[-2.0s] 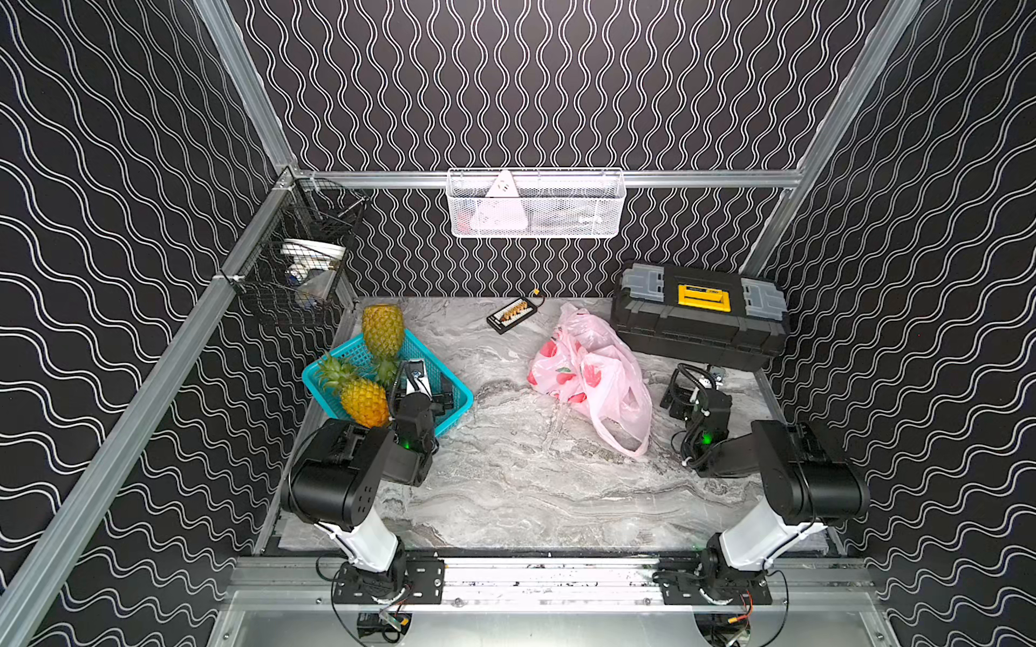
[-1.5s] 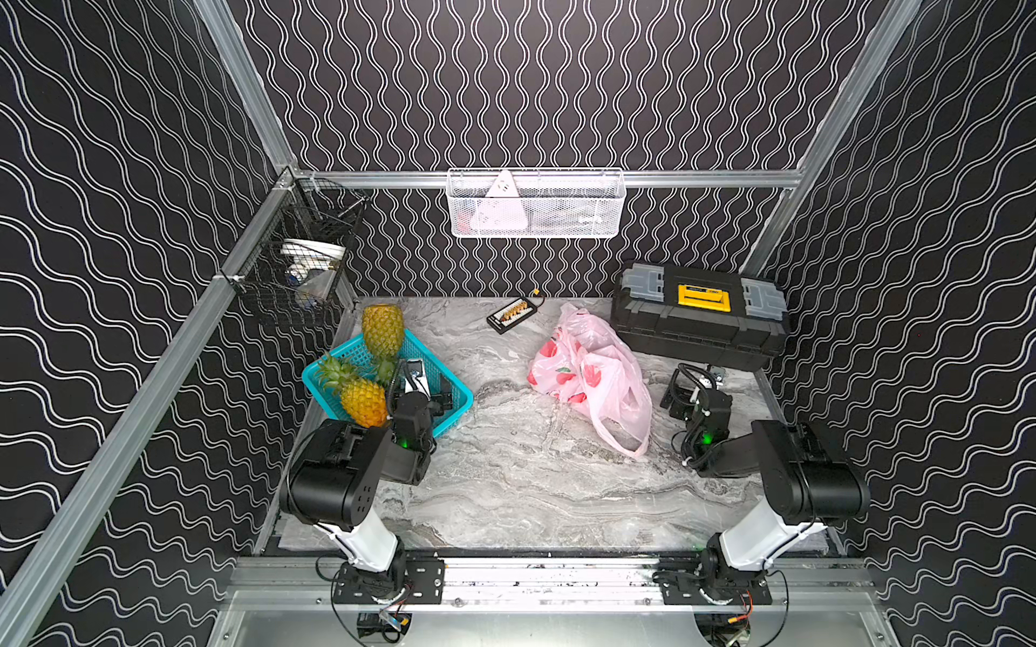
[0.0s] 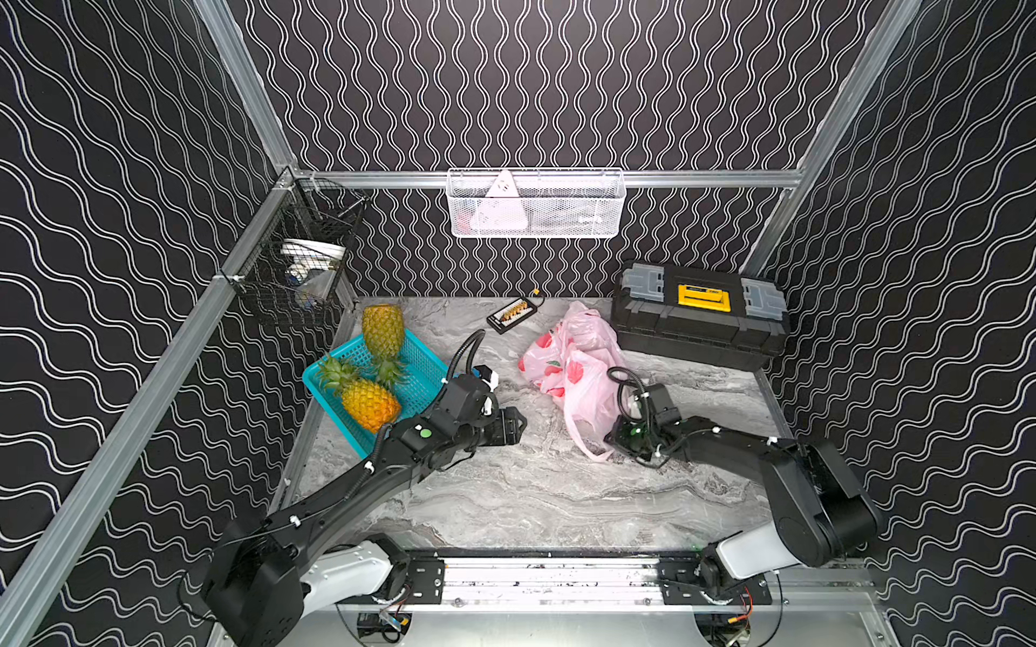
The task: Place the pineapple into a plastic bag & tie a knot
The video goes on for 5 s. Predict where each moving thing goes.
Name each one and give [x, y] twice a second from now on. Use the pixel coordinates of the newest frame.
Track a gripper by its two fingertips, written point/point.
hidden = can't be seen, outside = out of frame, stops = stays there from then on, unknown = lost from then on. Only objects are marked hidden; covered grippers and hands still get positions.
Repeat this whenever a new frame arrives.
pink plastic bag: [576, 367] [561, 394] [551, 413] [545, 427] [539, 442] [543, 428] [539, 418] [526, 417] [526, 414] [531, 404] [536, 398]
robot's left gripper: [498, 424]/[526, 423] [508, 425]/[539, 425] [513, 402]/[546, 405] [533, 399]/[561, 406] [520, 423]/[547, 430] [504, 427]/[524, 434] [522, 405]/[551, 419] [500, 381]/[524, 392] [507, 384]/[508, 384] [495, 377]/[496, 377] [474, 356]/[502, 360]
robot's right gripper: [605, 439]/[610, 442] [571, 486]/[572, 486] [584, 452]/[614, 458] [598, 392]/[623, 410] [574, 404]/[585, 415] [609, 344]/[610, 345] [576, 374]/[584, 377] [578, 379]/[584, 382] [560, 405]/[590, 417] [568, 403]/[568, 403] [592, 388]/[593, 388]

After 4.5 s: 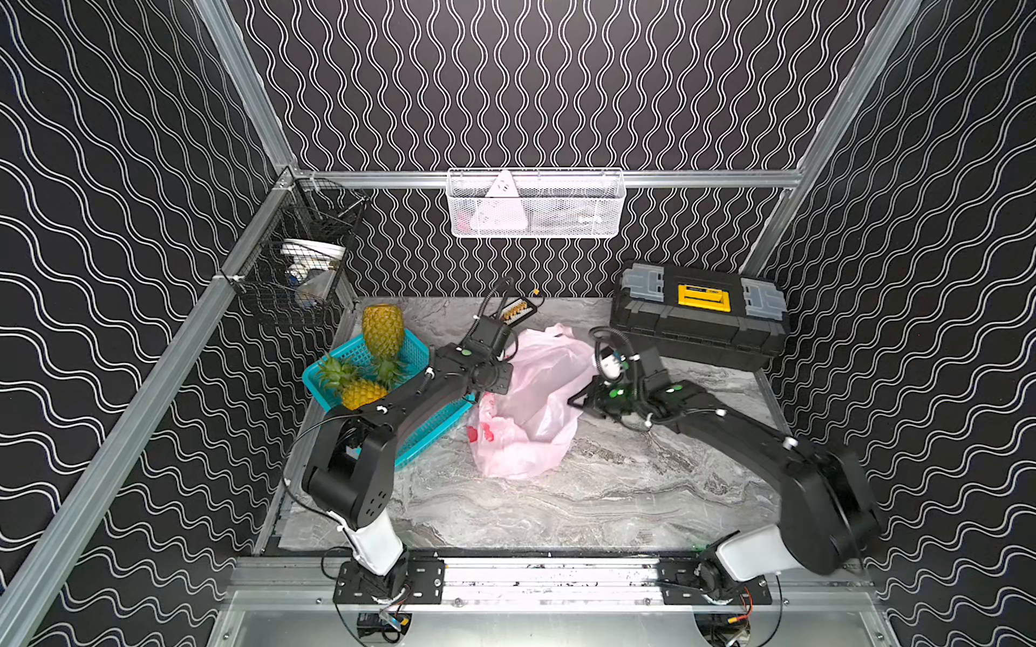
teal plastic basket: [388, 398] [388, 399] [388, 399] [386, 392] [381, 379] [405, 403] stops
greenish-yellow pineapple: [384, 341] [384, 342] [384, 343] [381, 339] [369, 330] [409, 340] [421, 332] [499, 345] [526, 393] [540, 414] [542, 417]
bright yellow pineapple: [358, 395] [361, 396] [364, 397] [365, 389] [363, 380] [382, 404] stops
robot's left gripper: [495, 377]/[496, 377] [474, 356]/[502, 360] [394, 332]/[437, 328] [373, 330]/[412, 323] [365, 332]/[378, 329] [403, 343]/[411, 343] [412, 330]/[421, 329] [485, 348]/[493, 347] [517, 379]/[545, 382] [406, 358]/[453, 353] [345, 399]/[385, 382]
robot's right gripper: [568, 403]/[568, 403] [592, 388]/[593, 388] [584, 386]/[585, 386] [578, 385]/[579, 385] [579, 386]/[579, 387] [580, 388]/[581, 389] [578, 387]/[579, 388] [575, 387]/[576, 387] [574, 386]/[575, 386] [573, 391]/[574, 391] [565, 395]/[566, 395]

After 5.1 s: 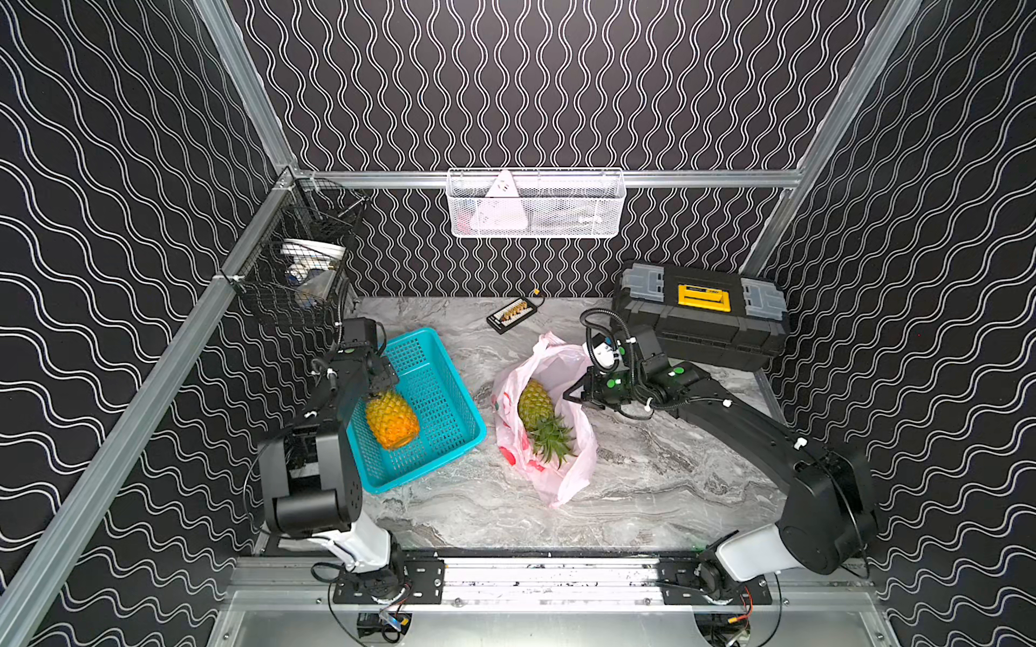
pink plastic bag: [546, 417] [546, 417] [547, 418] [551, 420] [553, 423] [558, 424] [565, 421] [569, 414] [561, 409] stops
greenish-yellow pineapple: [542, 417] [542, 417] [543, 417] [544, 418] [546, 419] [550, 414] [557, 409] [557, 404] stops
bright yellow pineapple: [387, 409] [391, 409] [431, 393] [520, 430] [537, 413] [552, 405] [571, 407] [549, 439] [504, 492] [484, 539] [497, 534]
robot's left gripper: [343, 396]/[383, 380] [378, 394]/[388, 389] [414, 346]/[424, 343] [541, 403]/[549, 404] [562, 395]/[570, 395] [548, 374]/[557, 372] [568, 372]/[590, 369] [543, 339]/[579, 344] [509, 343]/[543, 349] [382, 358]/[416, 342] [372, 364]/[396, 339]
robot's right gripper: [564, 396]/[564, 396] [562, 396]/[563, 396] [563, 395]/[564, 395] [576, 397]/[576, 397] [581, 403]/[582, 403] [578, 409]/[579, 409] [595, 402]/[621, 410] [601, 399]/[630, 408] [580, 438]/[608, 441] [491, 507]/[520, 476] [470, 578]/[492, 540]

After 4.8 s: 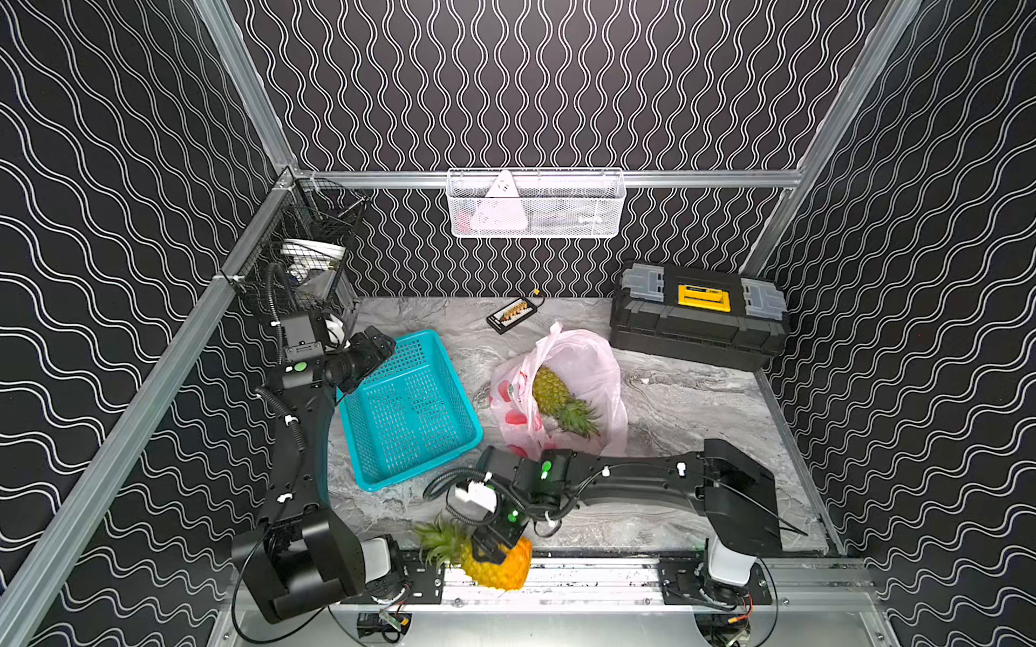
pink plastic bag: [560, 403] [560, 405] [559, 407] [559, 409] [559, 410] [556, 409] [537, 400] [516, 401] stops
greenish-yellow pineapple: [560, 398] [561, 399] [561, 400] [562, 401] [562, 401] [560, 400] [547, 391] [521, 393] [512, 399] stops
bright yellow pineapple: [481, 555] [521, 502] [562, 449] [602, 396] [603, 393] [600, 388] [576, 381] [551, 399] [547, 414] stops
robot's left gripper: [368, 365]/[394, 341] [375, 368]/[397, 344] [448, 350]/[479, 340] [523, 338]/[556, 341] [528, 340]/[565, 348] [554, 344]/[575, 349] [558, 324]/[558, 324] [541, 335]/[542, 335] [544, 329]/[545, 329] [546, 342]/[547, 342] [546, 343]/[547, 342]
robot's right gripper: [479, 556]/[503, 518] [481, 565]/[490, 549] [554, 406]/[572, 399] [589, 389]/[608, 389] [591, 382]/[609, 384] [589, 379]/[608, 381] [566, 381]/[584, 379] [541, 397]/[556, 394] [527, 407]/[543, 406] [541, 392]/[566, 394] [547, 427]/[572, 424]

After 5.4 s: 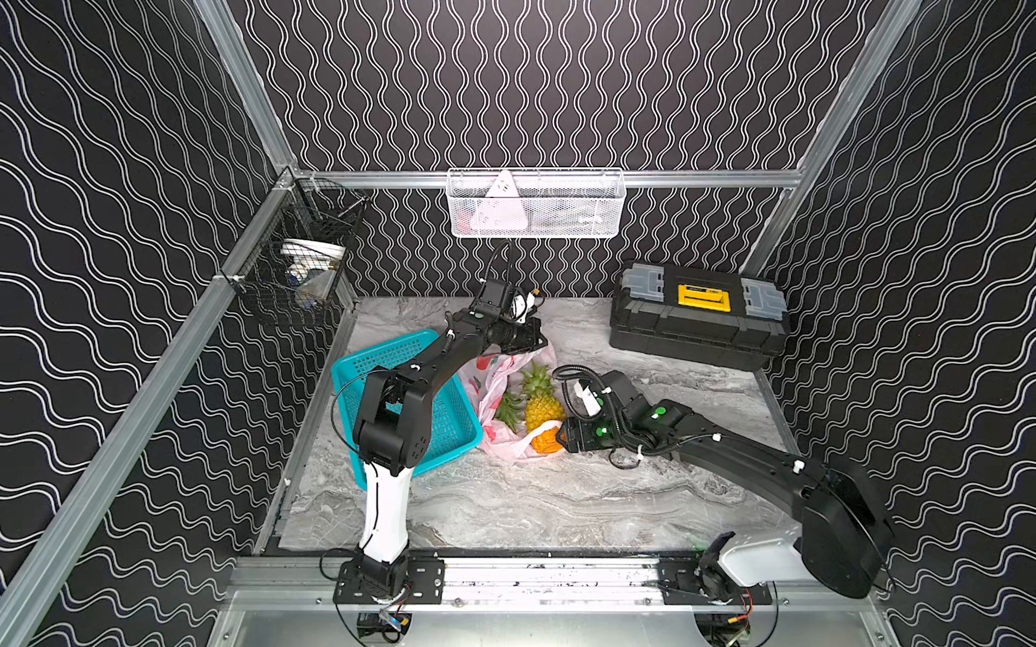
pink plastic bag: [515, 408] [546, 384] [577, 361] [569, 385] [548, 420] [529, 449] [526, 453] [529, 455] [531, 458] [557, 423] [575, 401]
greenish-yellow pineapple: [508, 400] [538, 381] [567, 363] [552, 389] [536, 409] [528, 416] [528, 419] [528, 422] [528, 425] [538, 411] [554, 406]
bright yellow pineapple: [544, 414] [577, 405] [610, 395] [603, 414] [580, 442] [559, 466] [559, 466] [558, 467] [557, 469] [574, 440] [589, 422]
robot's left gripper: [546, 342]/[546, 342] [544, 339]/[545, 339] [506, 285]/[506, 285] [500, 359]/[501, 359] [487, 348]/[523, 353] [421, 310]/[461, 307] [385, 351]/[409, 330] [381, 351]/[404, 329] [382, 351]/[404, 329] [453, 313]/[471, 310] [517, 316]/[541, 348]
robot's right gripper: [557, 438]/[586, 435] [564, 412]/[565, 412] [641, 313]/[642, 313] [651, 313]/[652, 314] [628, 318]/[642, 320] [530, 367]/[551, 355] [432, 457]/[461, 438] [412, 456]/[438, 442] [419, 446]/[424, 443] [511, 330]/[512, 330] [523, 317]/[523, 317]

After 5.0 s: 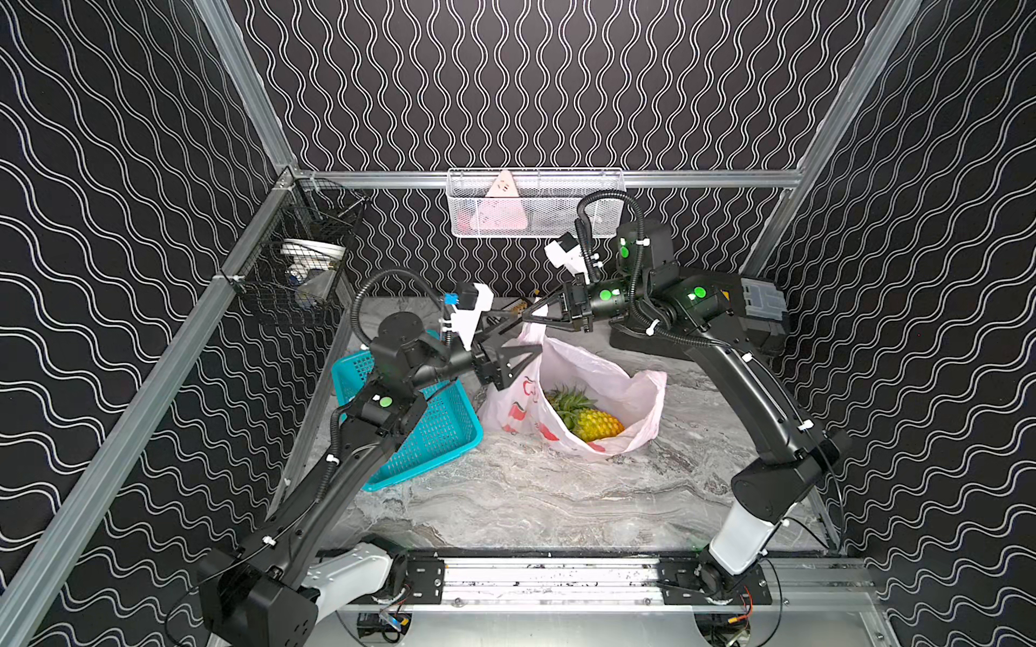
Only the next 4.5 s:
pink plastic bag: [575, 401] [576, 405] [579, 409] [577, 409] [577, 409] [576, 409] [579, 406] [576, 402] [566, 414] [568, 422]
greenish-yellow pineapple: [554, 406] [555, 408] [560, 411] [560, 412] [560, 412] [560, 412] [562, 417] [561, 417] [550, 418] [552, 431]
bright yellow pineapple: [589, 422] [592, 426] [599, 427] [600, 427] [599, 426] [599, 427] [603, 420] [602, 405] [579, 432] [591, 439]
robot's left gripper: [517, 316]/[541, 348] [550, 326]/[569, 354] [568, 358]/[568, 359] [556, 355]/[556, 355] [553, 352]/[554, 353] [553, 354]/[553, 354] [554, 353]/[555, 354] [552, 356]/[552, 357] [576, 352]/[577, 352] [584, 379]/[584, 380]
robot's right gripper: [523, 317]/[523, 317] [528, 322]/[528, 322] [555, 310]/[555, 311] [619, 343]/[647, 351] [654, 370]/[684, 376] [659, 374]/[683, 379] [672, 337]/[673, 337] [634, 307]/[635, 307] [584, 340]/[584, 339] [570, 348]/[570, 348]

